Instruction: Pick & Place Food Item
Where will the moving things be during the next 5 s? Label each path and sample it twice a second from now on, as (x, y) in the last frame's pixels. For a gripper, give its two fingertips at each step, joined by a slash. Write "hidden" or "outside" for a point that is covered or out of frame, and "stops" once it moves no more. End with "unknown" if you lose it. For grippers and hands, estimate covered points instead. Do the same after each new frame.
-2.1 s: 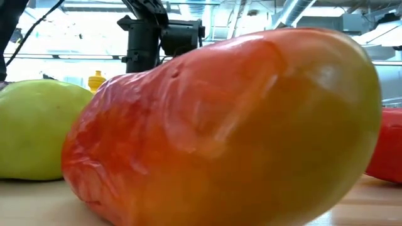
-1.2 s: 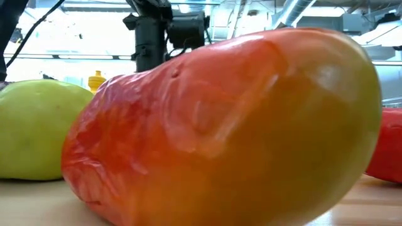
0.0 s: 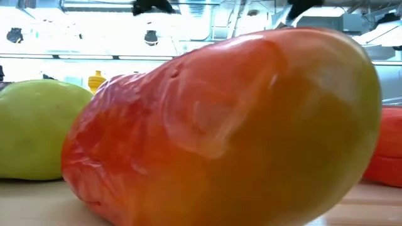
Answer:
robot's left gripper: (172, 14)/(175, 4) outside outside outside outside outside outside outside outside outside outside
robot's right gripper: (285, 14)/(285, 26) (239, 120)/(247, 122) (225, 137)/(234, 138) (229, 148)/(234, 148) (235, 145)/(235, 145) (233, 114)/(233, 114) (240, 92)/(240, 92) (260, 103)/(260, 103) (264, 120)/(264, 120) (249, 89)/(250, 89) (228, 50)/(239, 63)

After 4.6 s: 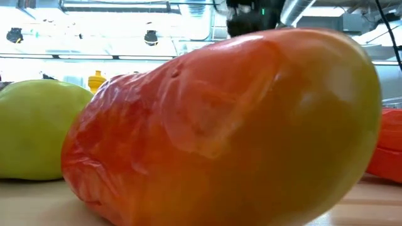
robot's right gripper: (244, 78)/(245, 79) (221, 62)/(235, 76) (165, 114)/(185, 122) (160, 148)/(181, 153) (182, 153)/(183, 153) (205, 140)/(205, 140) (210, 122)/(210, 122) (222, 99)/(222, 99) (244, 87)/(244, 87) (256, 104)/(256, 104) (256, 126)/(256, 126)

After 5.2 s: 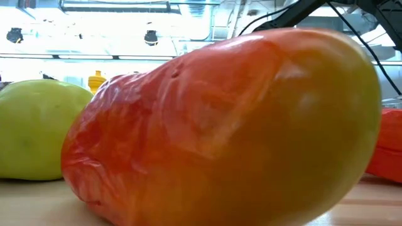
dark red round fruit: hidden hidden hidden hidden hidden hidden hidden hidden hidden (68, 97) (106, 51)
robot's left gripper: outside (74, 9)/outside (67, 68)/(53, 51) (87, 99)/(64, 98) (86, 117)/(64, 120) (76, 131)/(55, 133) (80, 109)/(72, 106) (63, 113)/(55, 115) (58, 127)/(50, 130) (50, 114)/(54, 106) (89, 66)/(99, 38)
robot's right gripper: (257, 127)/(258, 128) (242, 94)/(249, 99) (258, 22)/(261, 34) outside/(290, 9) outside/(292, 12) outside/(291, 12) outside/(290, 12) outside/(290, 10) outside/(290, 10) outside/(288, 9) outside/(285, 7)

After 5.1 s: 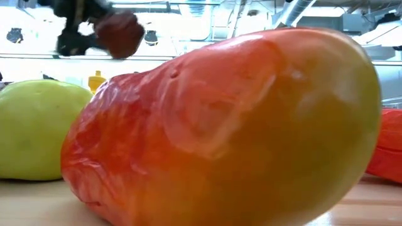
dark red round fruit: (119, 35) hidden hidden hidden hidden hidden hidden hidden hidden hidden (337, 0)
robot's left gripper: (108, 51)/(116, 20) outside outside outside outside outside outside outside outside outside outside
robot's right gripper: outside/(285, 6) outside outside outside outside outside outside outside outside outside outside

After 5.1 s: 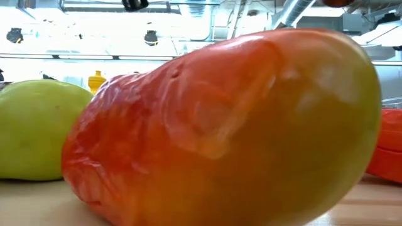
dark red round fruit: (337, 0) (389, 99) hidden hidden hidden hidden hidden hidden hidden hidden hidden
orange food item: hidden hidden hidden hidden hidden hidden hidden hidden (373, 13) (389, 75) (388, 108)
robot's right gripper: outside (382, 92)/(381, 90) (383, 110)/(383, 109) (323, 62)/(328, 77) (308, 119)/(311, 116) (318, 147)/(322, 141) (324, 155)/(326, 153) (288, 87)/(291, 96) (350, 26)/(357, 35) outside outside

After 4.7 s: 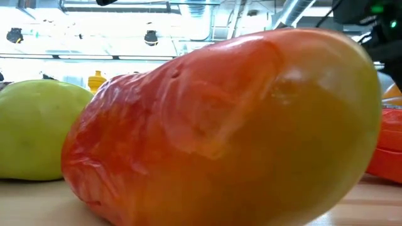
orange food item: (396, 100) (383, 113) hidden hidden hidden hidden hidden hidden hidden hidden hidden
yellow star fruit: hidden hidden hidden hidden hidden hidden hidden hidden (205, 4) (220, 11) (243, 19)
robot's left gripper: outside outside outside (90, 70)/(101, 53) (91, 111)/(110, 101) (86, 127)/(100, 124) (96, 111)/(97, 111) (177, 23)/(177, 22) outside (213, 7)/(213, 7) (213, 7)/(213, 6)
robot's right gripper: outside (398, 118)/outside (400, 118)/outside (377, 106)/outside (370, 105)/(393, 106) (370, 105)/(392, 107) (360, 104)/(382, 107) (289, 44)/(302, 66) (233, 4)/(243, 31) (229, 9)/(239, 35) (226, 14)/(228, 19)

